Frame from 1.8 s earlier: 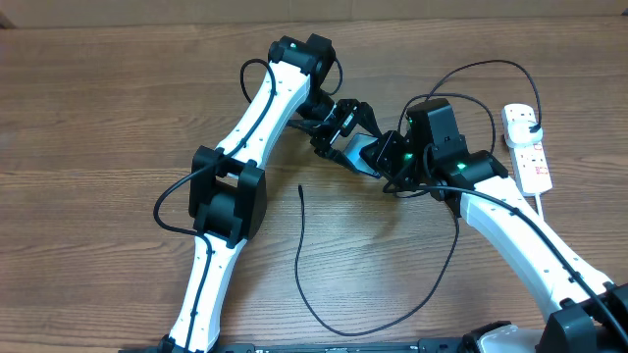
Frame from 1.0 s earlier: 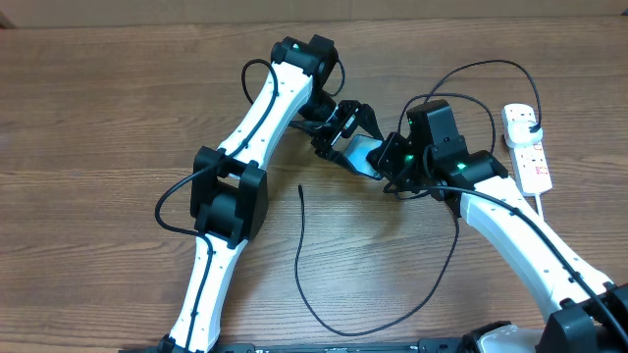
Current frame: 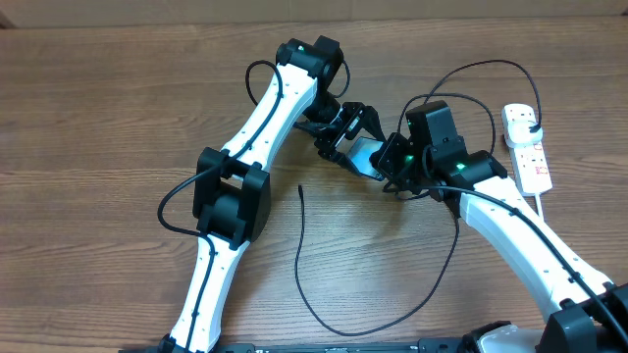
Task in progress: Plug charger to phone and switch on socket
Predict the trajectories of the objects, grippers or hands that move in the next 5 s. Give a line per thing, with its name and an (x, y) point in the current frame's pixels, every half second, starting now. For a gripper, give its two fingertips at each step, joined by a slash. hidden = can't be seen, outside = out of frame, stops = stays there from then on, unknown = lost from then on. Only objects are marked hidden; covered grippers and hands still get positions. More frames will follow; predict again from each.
Galaxy smartphone: (371, 158) (372, 160) (380, 134) (356, 111) (344, 102) (348, 97) (359, 92) stops
robot's left gripper: (363, 171)/(383, 143) (352, 170)/(381, 132) (318, 143)/(346, 103) (311, 113)/(341, 69) (314, 110)/(342, 65) (325, 113)/(354, 68) (331, 116)/(355, 70) (335, 115)/(358, 68) (336, 110)/(358, 66) (339, 102)/(353, 72) (343, 93)/(349, 81)
robot's right gripper: (376, 160)/(377, 161) (379, 161)/(379, 161) (386, 135)/(386, 135) (367, 112)/(367, 112) (358, 105)/(358, 105) (362, 100)/(362, 100) (368, 95)/(368, 95) (364, 88)/(364, 89) (364, 89)/(364, 89) (362, 93)/(362, 93) (358, 96)/(358, 96)

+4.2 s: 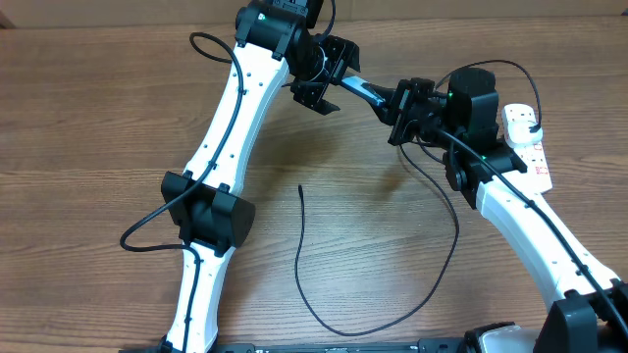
Galaxy smartphone: (358, 88) (358, 89) (358, 90) (358, 90) (358, 89) (355, 91) (354, 94) (343, 97) (317, 99) (275, 98) (244, 94)
robot's left gripper: (338, 106)/(355, 69) (341, 98)/(351, 76) (346, 88)/(351, 79) (346, 88)/(351, 79) (347, 87)/(351, 79) (345, 88)/(348, 82) (345, 87)/(346, 84) (345, 87)/(346, 86) (305, 86)/(306, 85) (263, 85)/(264, 85) (270, 75)/(270, 75)
robot's right gripper: (363, 92)/(363, 92) (359, 94)/(359, 95) (360, 93)/(360, 94) (360, 93)/(360, 94) (361, 93)/(360, 93) (357, 93)/(356, 99) (353, 91)/(349, 106) (355, 75)/(344, 122) (344, 80)/(345, 126) (334, 96)/(346, 124) (333, 105)/(351, 128)

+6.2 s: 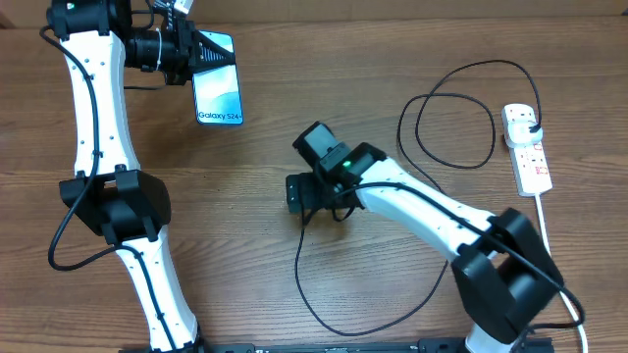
Galaxy smartphone: (216, 78) (216, 77) (216, 76) (216, 76) (216, 76) (216, 70) (217, 41) (215, 17) (221, 3) (241, 2) (248, 1)
black charger cable: (420, 186) (420, 186) (420, 186) (420, 186) (421, 186) (419, 181) (414, 167) (409, 158) (405, 151) (402, 146) (400, 144)
robot's left gripper: (233, 59)/(233, 59) (232, 58)/(233, 58) (232, 57)/(232, 56) (232, 56)/(232, 56) (232, 56)/(232, 56) (233, 53)/(233, 53) (233, 5)/(233, 4) outside outside outside outside
robot's right gripper: (292, 201)/(334, 198) (285, 201)/(323, 198) (284, 197)/(315, 195) (291, 201)/(317, 199) (305, 201)/(305, 201) (298, 185)/(298, 185) (288, 124)/(288, 124) (277, 102)/(277, 102) (273, 67)/(273, 67) (273, 52)/(273, 52) (273, 46)/(273, 46)

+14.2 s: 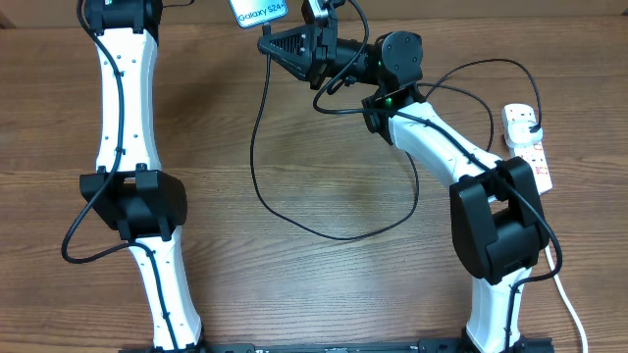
black charger cable: (396, 141) (399, 143) (413, 157) (433, 173) (438, 175) (442, 177) (443, 177) (442, 177) (442, 177) (437, 175) (428, 169)
robot's right gripper: (264, 44)/(264, 44) (282, 42)/(282, 42) (301, 118)/(301, 118) (377, 176)/(377, 176) (363, 172)/(386, 184) (362, 167)/(393, 182) (370, 170)/(391, 180) (378, 175)/(386, 179) (380, 176)/(382, 177) (372, 168)/(372, 168) (297, 142)/(297, 142)

